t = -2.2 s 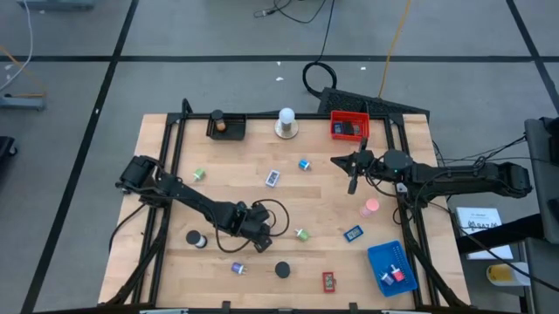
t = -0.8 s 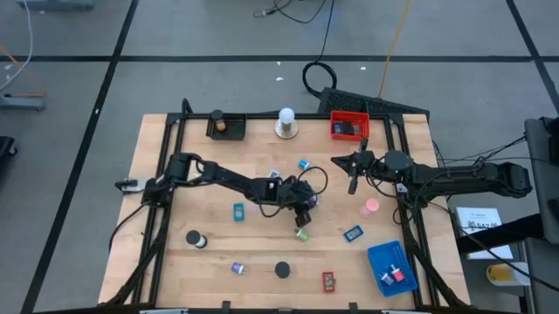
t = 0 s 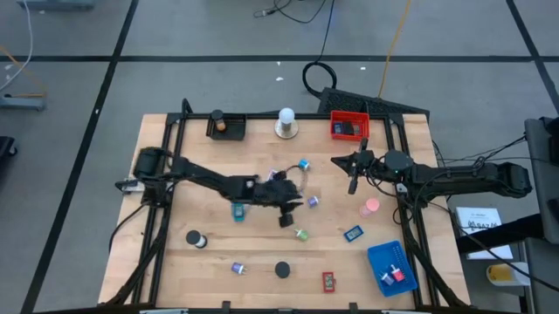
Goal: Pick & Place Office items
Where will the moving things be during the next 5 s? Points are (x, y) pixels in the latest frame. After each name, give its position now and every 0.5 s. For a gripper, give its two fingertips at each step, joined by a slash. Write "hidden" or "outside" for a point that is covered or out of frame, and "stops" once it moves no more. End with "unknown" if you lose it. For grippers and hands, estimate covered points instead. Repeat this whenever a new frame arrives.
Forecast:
robot's left gripper: (302, 196)/(303, 201) (274, 179)/(274, 181) stops
robot's right gripper: (331, 159)/(331, 158) (323, 159)/(323, 159) (322, 186)/(324, 181) (312, 206)/(312, 192) (314, 210)/(312, 199) (313, 207)/(313, 200) (330, 216)/(333, 210) (363, 254)/(369, 250) (381, 261)/(387, 258) (376, 264)/(382, 261) (376, 270)/(385, 264)

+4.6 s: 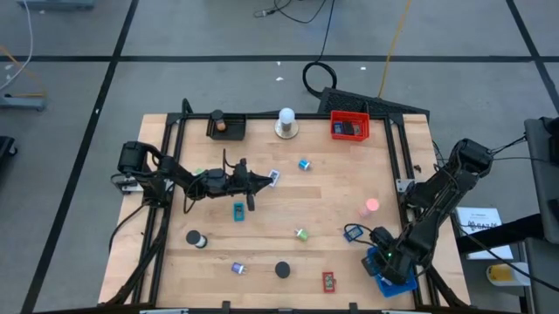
robot's right gripper: (375, 266)/(382, 262) (378, 270)/(387, 265) (387, 265)/(388, 264) (366, 249)/(366, 249) (330, 212)/(330, 211) (301, 183)/(301, 183) (299, 161)/(299, 161) stops

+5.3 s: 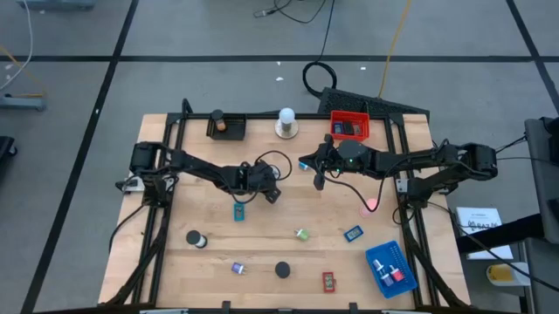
white rectangular eraser with dark label: (273, 178) (274, 177) (277, 179) (273, 175) (271, 174) (271, 174) (272, 176) (275, 178) (285, 167) (326, 132) (346, 122)
robot's right gripper: (299, 159)/(299, 159) (299, 159)/(299, 159) (299, 159)/(299, 159) (298, 157)/(298, 157) (296, 163)/(296, 163) (287, 177)/(291, 173) (279, 173)/(285, 169) (277, 176)/(279, 175) (281, 168)/(282, 166) (335, 123)/(337, 122) (345, 118)/(347, 116)

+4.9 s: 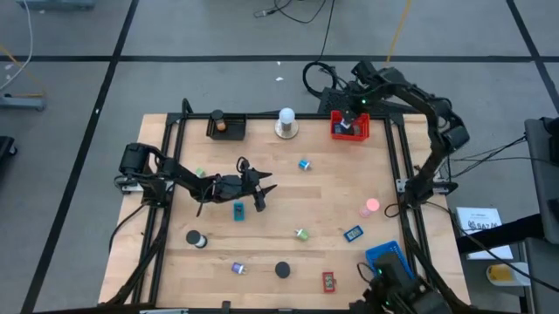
robot's left gripper: (273, 175)/(277, 185) (273, 175)/(277, 185) (273, 175)/(277, 185) (273, 175)/(277, 185) (273, 175)/(277, 185) (273, 175)/(277, 185) (273, 176)/(276, 184) (277, 181)/(277, 182) (283, 185)/(283, 186) stops
robot's right gripper: (346, 118)/(348, 116) (341, 119)/(343, 117) (339, 126)/(340, 124) (338, 128)/(339, 126) (337, 127)/(340, 121) (338, 121)/(341, 115) (341, 115)/(341, 115) (341, 132)/(341, 132) (344, 137)/(344, 137) (346, 150)/(346, 150) (344, 157)/(344, 157)

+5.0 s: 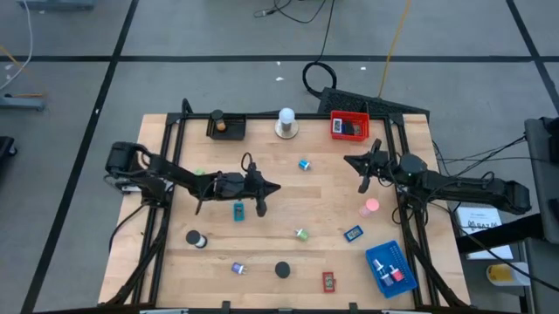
small green and white bottle: (199, 174) hidden hidden (199, 174) (199, 174) hidden hidden hidden (269, 183) (276, 187) (284, 191)
robot's left gripper: (281, 187)/(281, 187) (265, 189)/(267, 194) (244, 179)/(252, 189) (221, 170)/(232, 180) (197, 167)/(209, 176) (192, 177)/(201, 183) (219, 173)/(223, 178) (256, 170)/(259, 175) (272, 184)/(274, 191) (290, 191)/(291, 199) (283, 184)/(284, 194)

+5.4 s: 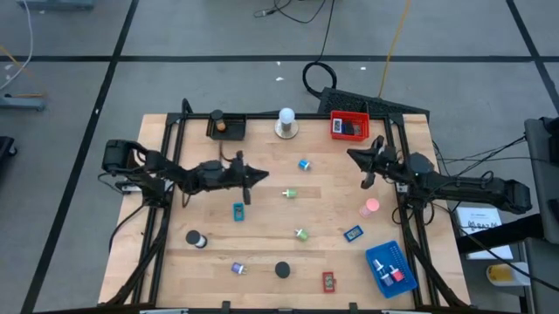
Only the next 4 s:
robot's right gripper: (347, 150)/(348, 150) (330, 145)/(330, 145) (308, 163)/(311, 160) (299, 197)/(303, 184) (287, 202)/(289, 187) (290, 199)/(292, 193) (325, 200)/(330, 196) (329, 202)/(336, 197) (329, 204)/(336, 198)

